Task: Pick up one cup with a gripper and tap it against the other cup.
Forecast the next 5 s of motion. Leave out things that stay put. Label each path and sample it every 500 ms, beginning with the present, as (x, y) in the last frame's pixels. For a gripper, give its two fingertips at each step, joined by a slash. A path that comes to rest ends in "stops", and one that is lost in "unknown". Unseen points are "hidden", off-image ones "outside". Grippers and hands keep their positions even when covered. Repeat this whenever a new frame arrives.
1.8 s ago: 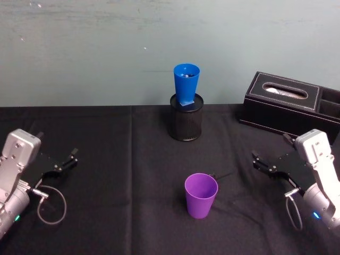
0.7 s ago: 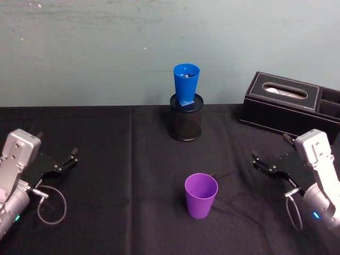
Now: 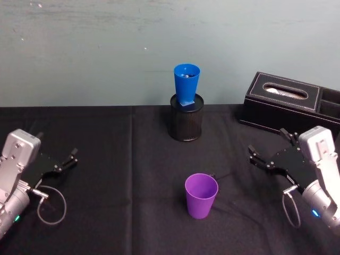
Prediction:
robot's right gripper: (250, 146)/(280, 129) (253, 162)/(280, 142) (233, 207)/(254, 180) (214, 212)/(234, 184) (203, 211)/(222, 184) (193, 205)/(213, 179) (186, 202)/(206, 177) (185, 199)/(205, 174) (186, 197)/(203, 175) (187, 195)/(202, 177) (186, 190)/(201, 172)

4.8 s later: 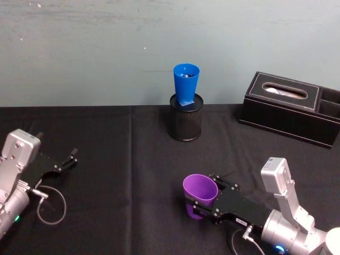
purple plastic cup: (200, 196) (200, 179) (200, 162) (200, 145) (200, 144) stops
robot's right gripper: (187, 195)/(201, 177) (189, 174)/(203, 156) (187, 150)/(202, 132) (186, 143)/(201, 125) stops

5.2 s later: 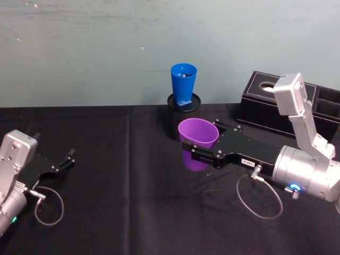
purple plastic cup: (197, 143) (197, 143) (197, 143) (198, 141) (195, 130) (196, 117) (199, 112) (197, 107) (195, 101) (193, 101) (192, 99)
robot's right gripper: (186, 141)/(201, 123) (186, 141)/(201, 123) (186, 141)/(201, 123) (189, 139)/(204, 121) (181, 125)/(198, 111) (183, 109)/(201, 98) (185, 105)/(203, 96) (184, 99)/(202, 91) (183, 93)/(201, 86) (182, 93)/(199, 85) (180, 91)/(198, 84)

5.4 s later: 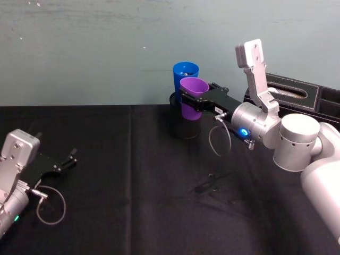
purple plastic cup: (193, 98) (194, 96) (191, 96) (191, 96) (191, 96) (191, 96) (191, 96) (192, 93) (192, 90) (194, 87) (194, 87)
robot's right gripper: (181, 90)/(199, 82) (182, 88)/(200, 81) (182, 88)/(200, 81) (181, 88)/(199, 81) (181, 89)/(199, 82) (181, 89)/(199, 82) (182, 88)/(200, 81) (182, 85)/(200, 78) (182, 82)/(200, 75) (181, 78)/(199, 72) (181, 78)/(199, 72)

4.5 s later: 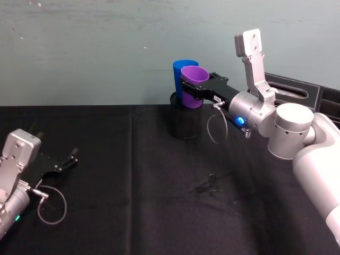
purple plastic cup: (194, 87) (194, 87) (194, 87) (194, 87) (194, 87) (194, 87) (193, 87) (191, 86) (189, 87) (192, 97) (194, 108)
robot's right gripper: (181, 78)/(199, 72) (181, 78)/(199, 72) (181, 78)/(199, 72) (181, 78)/(199, 72) (181, 78)/(199, 72) (181, 78)/(199, 72) (181, 78)/(199, 72) (181, 78)/(199, 72) (179, 77)/(197, 70) (182, 85)/(200, 76) (184, 101)/(202, 91)

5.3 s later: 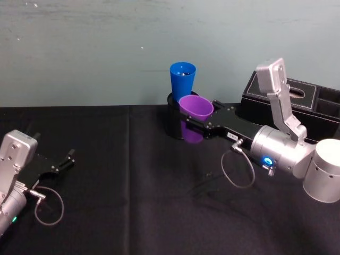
purple plastic cup: (195, 118) (196, 127) (196, 131) (197, 131) (197, 131) (197, 131) (196, 137) (196, 153) (198, 165) (199, 169) (200, 171)
robot's right gripper: (184, 114)/(201, 103) (184, 125)/(200, 112) (183, 126)/(199, 113) (183, 126)/(199, 113) (183, 126)/(200, 112) (183, 126)/(199, 112) (181, 130)/(198, 117) (185, 150)/(200, 137) (185, 163)/(200, 149) (187, 166)/(202, 152) (188, 168)/(203, 155)

